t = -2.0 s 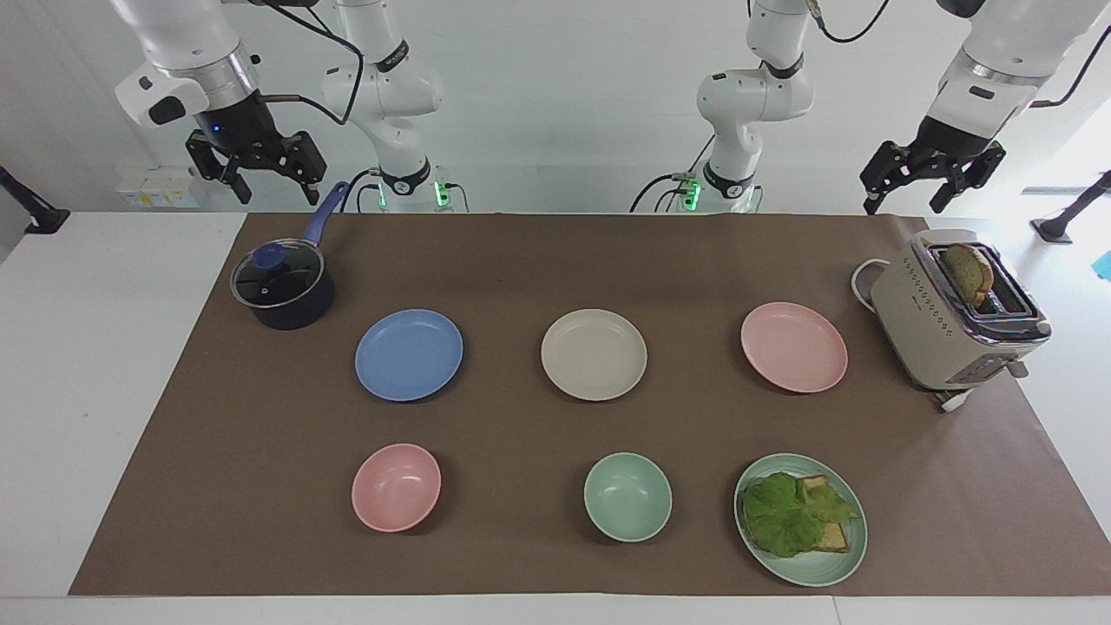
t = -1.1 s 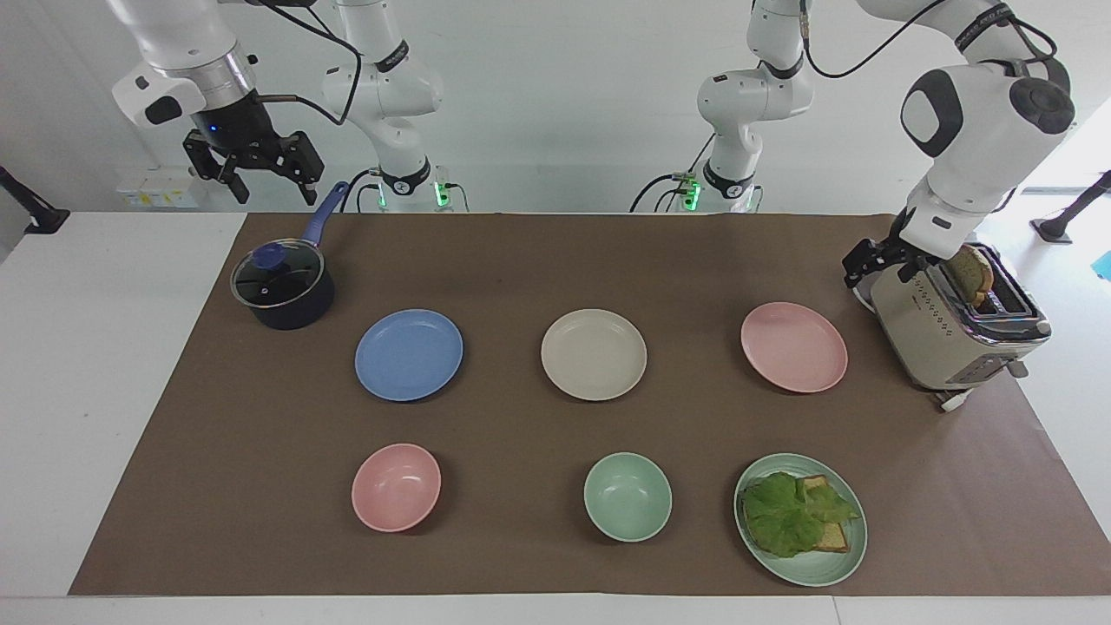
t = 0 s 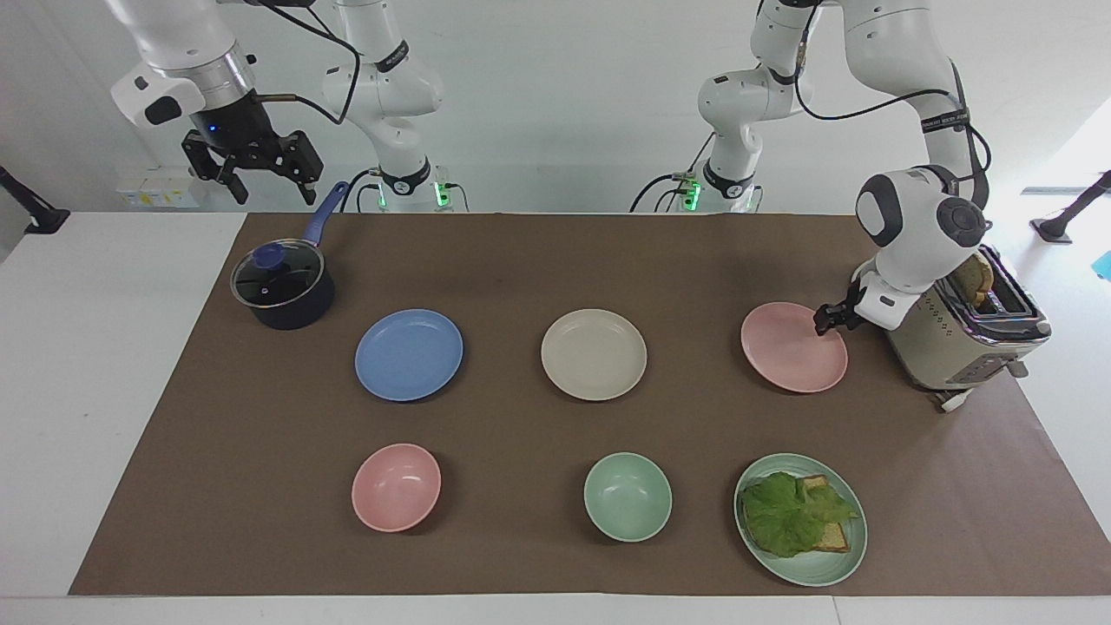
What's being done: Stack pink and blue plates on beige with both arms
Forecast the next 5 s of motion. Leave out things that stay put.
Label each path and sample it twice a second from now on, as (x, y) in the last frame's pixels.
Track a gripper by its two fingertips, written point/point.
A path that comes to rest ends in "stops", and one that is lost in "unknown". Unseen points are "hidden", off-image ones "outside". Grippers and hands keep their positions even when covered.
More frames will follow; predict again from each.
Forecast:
pink plate: (793, 347) (793, 347) (790, 349) (779, 340) (745, 333) (628, 327) (598, 341) (595, 351) stops
robot's left gripper: (820, 333)/(849, 327) (816, 331)/(842, 325) (826, 328)/(828, 328) (829, 321)/(831, 321) (761, 318)/(763, 318) (662, 311)/(663, 311) (645, 330)/(647, 330) (641, 334)/(644, 333) (650, 329)/(685, 320) (775, 274)/(826, 268) (868, 240)/(925, 237)

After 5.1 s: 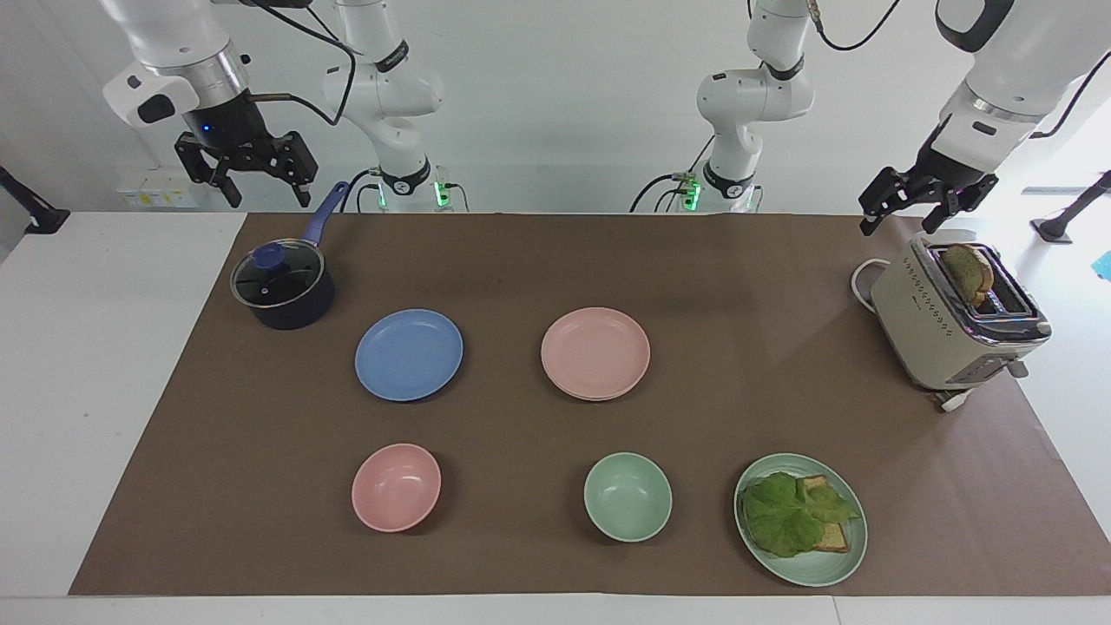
robot's right gripper: (239, 202)/(304, 202) (239, 202)/(304, 202) (239, 202)/(304, 202) (238, 202)/(302, 202) (234, 205)/(298, 207) (240, 207)/(304, 208) (273, 280)/(331, 279) (298, 332)/(351, 327) (330, 357)/(377, 352) (340, 358)/(385, 351) (345, 357)/(384, 351)

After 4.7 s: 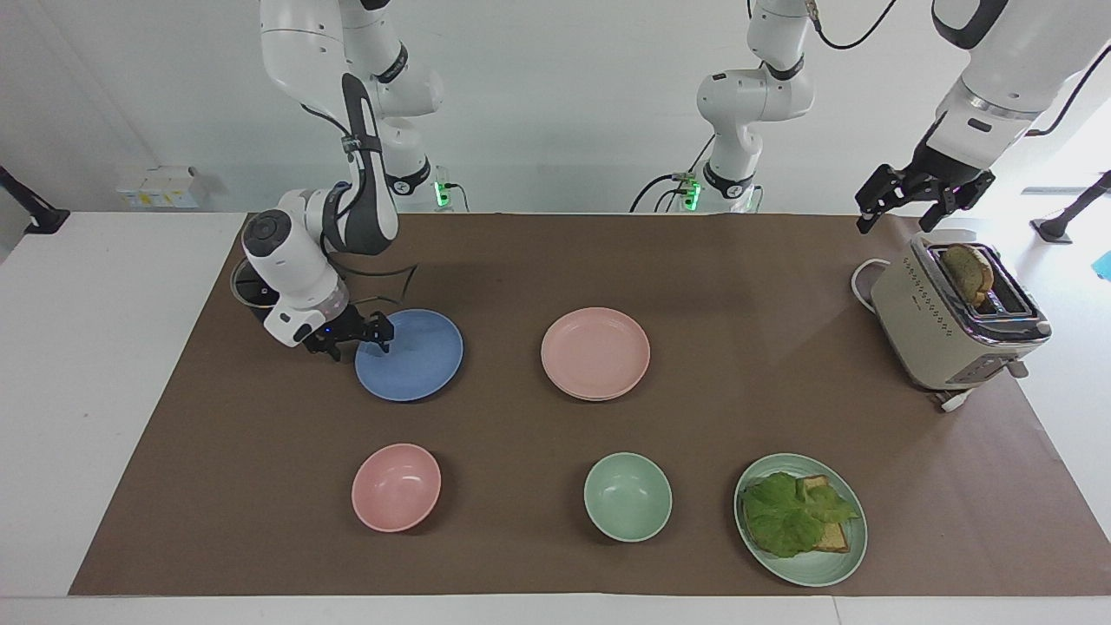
blue plate: (408, 354) (408, 354) (412, 345) (448, 339) (530, 342) (586, 348) stops
robot's right gripper: (340, 357)/(385, 350) (356, 357)/(378, 353) (362, 348)/(364, 347) (403, 334)/(406, 333) (496, 333)/(499, 333) (542, 341)/(545, 341) (544, 342)/(547, 342) (534, 344)/(557, 344) (464, 339)/(515, 341) (377, 304)/(433, 308) (281, 248)/(339, 253)

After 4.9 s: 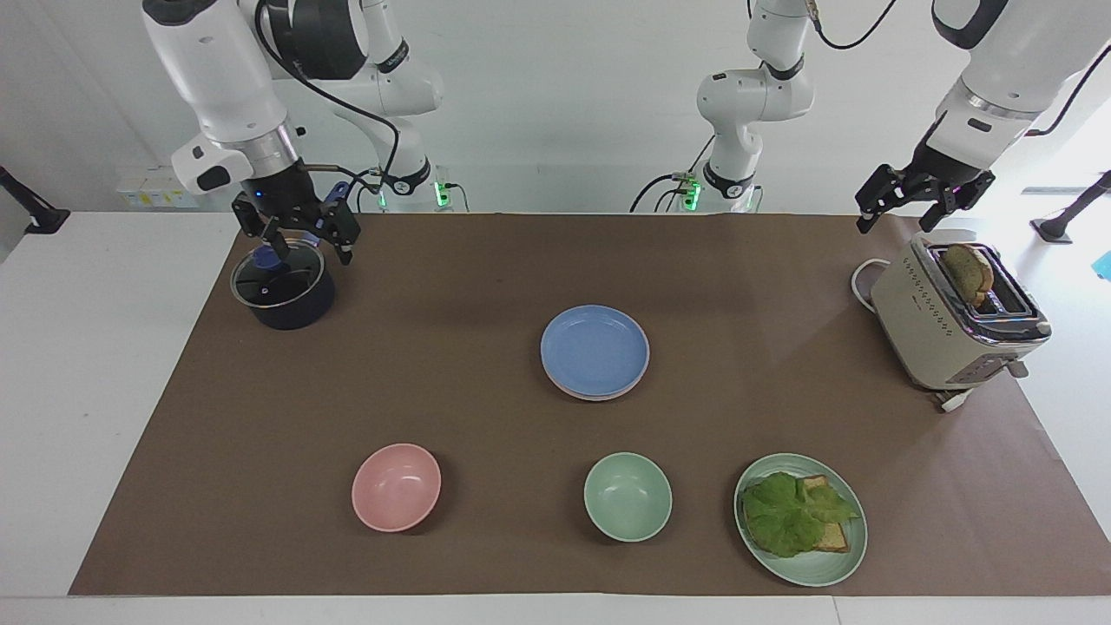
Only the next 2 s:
robot's right gripper: (290, 258)/(348, 263) (262, 219)/(321, 223) (251, 206)/(314, 210) (256, 194)/(319, 198) (246, 191)/(308, 196)

